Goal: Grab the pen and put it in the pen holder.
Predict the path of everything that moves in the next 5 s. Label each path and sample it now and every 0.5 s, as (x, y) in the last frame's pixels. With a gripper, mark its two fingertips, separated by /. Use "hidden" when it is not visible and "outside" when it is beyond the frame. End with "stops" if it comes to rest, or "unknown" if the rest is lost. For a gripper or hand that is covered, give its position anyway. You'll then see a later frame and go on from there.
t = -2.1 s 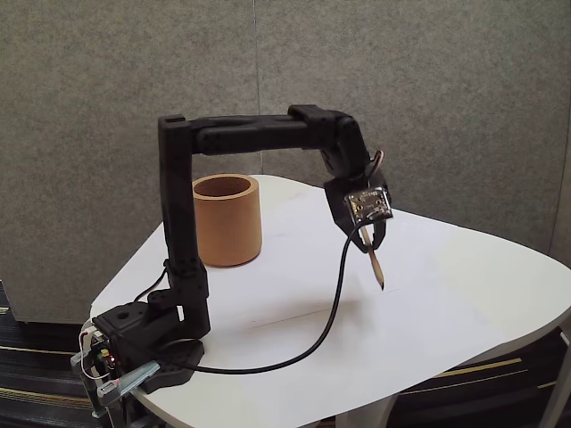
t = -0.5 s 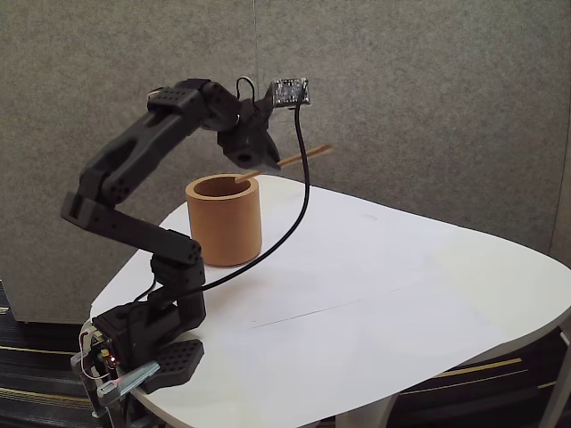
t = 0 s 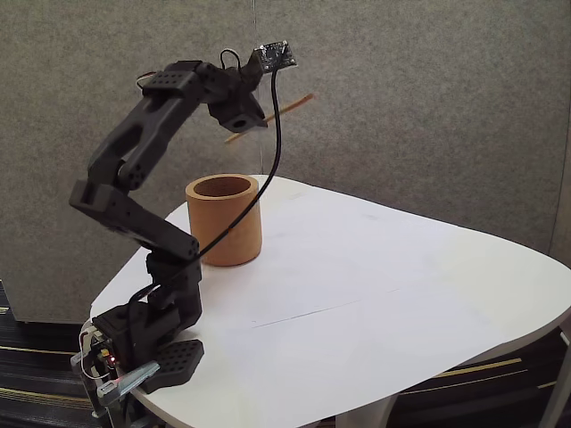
wooden pen: (269, 119) (256, 131) (253, 136) (249, 122) (236, 121) (230, 132) (227, 142) (222, 152) (219, 162) (216, 173) (215, 180)
black robot gripper: (268, 126)/(263, 118) (255, 137)/(250, 130) (253, 142)/(247, 135) (252, 125)/(244, 121) (240, 121)/(232, 119) (234, 134)/(225, 132) (230, 146)/(222, 144) (226, 157)/(217, 155) (223, 168)/(215, 166) (220, 179)/(212, 177) (218, 184)/(208, 181)

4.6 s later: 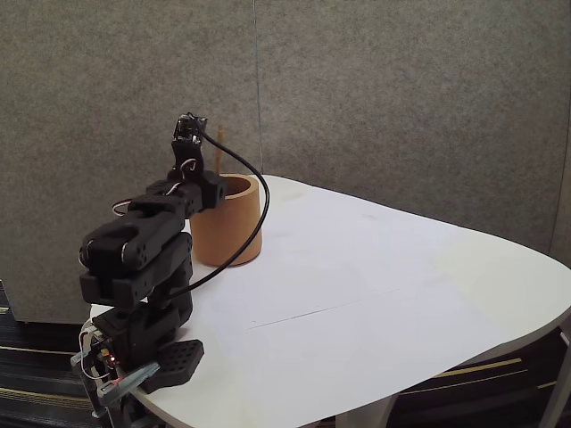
wooden pen: (216, 175) (215, 181) (226, 195) (235, 203) stops
black robot gripper: (219, 181)/(211, 179) (218, 184)/(208, 181) (218, 186)/(200, 180) (218, 183)/(195, 175) (216, 152)/(193, 145) (223, 103)/(199, 96) (270, 138)/(251, 120) (288, 191)/(285, 169) (287, 237)/(299, 215) (285, 253)/(297, 234) (285, 261)/(294, 249)

